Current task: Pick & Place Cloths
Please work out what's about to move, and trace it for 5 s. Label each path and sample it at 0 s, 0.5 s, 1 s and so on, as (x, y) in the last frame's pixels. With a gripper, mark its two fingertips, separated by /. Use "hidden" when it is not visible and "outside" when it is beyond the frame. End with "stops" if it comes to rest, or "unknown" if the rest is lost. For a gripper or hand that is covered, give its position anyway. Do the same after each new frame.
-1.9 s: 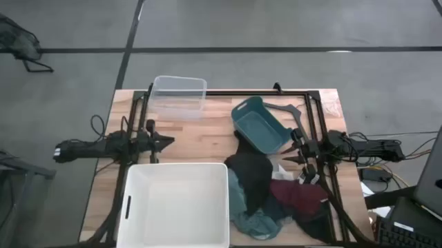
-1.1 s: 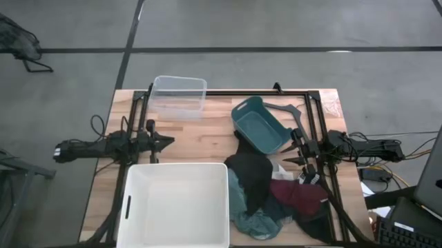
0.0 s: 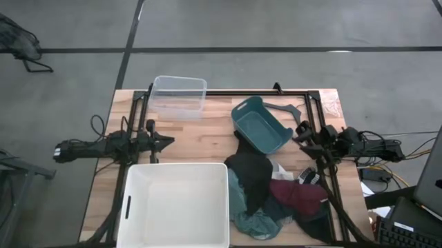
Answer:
maroon cloth: (298, 196) (298, 196) (298, 196) (298, 196) (298, 196) (298, 196) (298, 196) (299, 196) (299, 189) (288, 173) (279, 147)
robot's right gripper: (298, 146)/(293, 139) (281, 138)/(279, 134) (273, 147)/(273, 146) (278, 166)/(278, 166) (279, 189)/(279, 189) (280, 195)/(282, 186) (278, 197)/(279, 186) (278, 192)/(278, 191) (283, 183)/(283, 182) (276, 166)/(276, 166) (281, 133)/(281, 133)

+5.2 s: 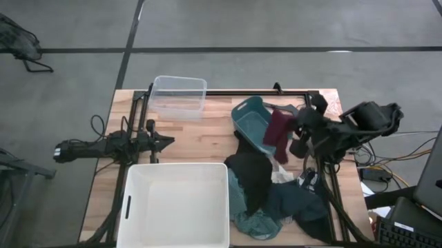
maroon cloth: (278, 134) (276, 111) (271, 90) (278, 86) (259, 112) (260, 120) (261, 128) (261, 132) stops
robot's right gripper: (284, 120)/(284, 120) (286, 97)/(286, 97) (289, 73)/(289, 73) (283, 70)/(283, 70) (273, 96)/(273, 96) (273, 105)/(273, 105) (275, 119)/(275, 119) (261, 127)/(262, 126) (260, 133)/(262, 123) (270, 165)/(271, 151) (279, 186)/(281, 174)

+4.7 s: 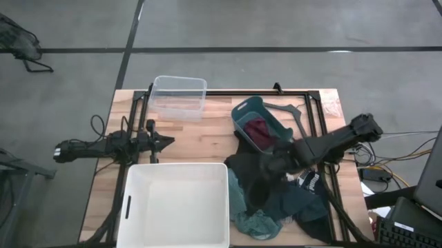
navy blue cloth: (294, 202) (294, 202) (291, 196) (288, 190) (281, 173) (273, 150) (265, 126) (260, 119) (258, 121) (261, 122) (265, 123)
robot's right gripper: (273, 176)/(273, 163) (280, 192)/(282, 182) (281, 192)/(283, 186) (283, 183)/(283, 183) (275, 156)/(275, 156) (271, 134)/(271, 134) (272, 109)/(272, 109) (272, 103)/(272, 103) (263, 108)/(263, 107) (264, 114)/(264, 114) (258, 122)/(260, 119)

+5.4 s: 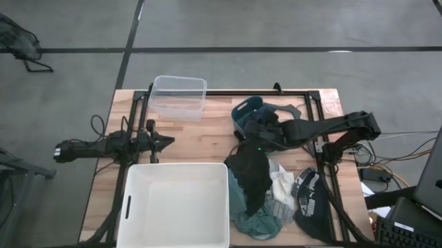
dark Puma underwear: (312, 204) (312, 204) (312, 204) (312, 204) (312, 203) (306, 195) (292, 179) (280, 152) (279, 127) (278, 113) (273, 102)
robot's right gripper: (246, 134)/(250, 126) (268, 166)/(273, 157) (300, 193)/(307, 187) (304, 210)/(311, 205) (309, 204)/(313, 200) (307, 197)/(307, 197) (291, 170)/(291, 169) (286, 145)/(287, 145) (296, 107)/(296, 107) (294, 118)/(294, 118) (287, 90)/(287, 90)

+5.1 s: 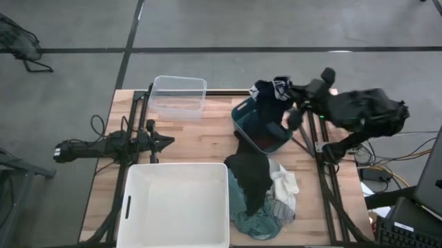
dark Puma underwear: (271, 99) (257, 114) (256, 119) stops
black cloth: (249, 174) (249, 174) (249, 174) (249, 174) (249, 174) (249, 174) (249, 174) (249, 174) (249, 174) (250, 165) (251, 155)
robot's right gripper: (283, 87)/(284, 87) (266, 101)/(267, 101) (255, 120)/(255, 120) (254, 131)/(254, 131) (252, 124)/(252, 124) (253, 124)/(257, 119) (252, 142)/(256, 131) (248, 180)/(248, 168) (246, 183)/(248, 172) (250, 176)/(250, 175) (255, 158)/(255, 158)

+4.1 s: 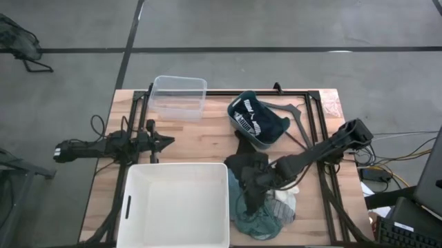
black cloth: (249, 174) (250, 163) (251, 152) (251, 142) (249, 123) (247, 103) (226, 142) (207, 174) (194, 192) (191, 208) (189, 209)
robot's right gripper: (246, 182)/(247, 174) (250, 174)/(250, 173) (256, 153)/(256, 153) (264, 123)/(264, 123) (269, 89)/(269, 88) (263, 71)/(264, 70) (233, 105)/(233, 105) (208, 145)/(208, 144) (183, 170)/(182, 169) (180, 195)/(179, 195) (190, 186)/(189, 185)

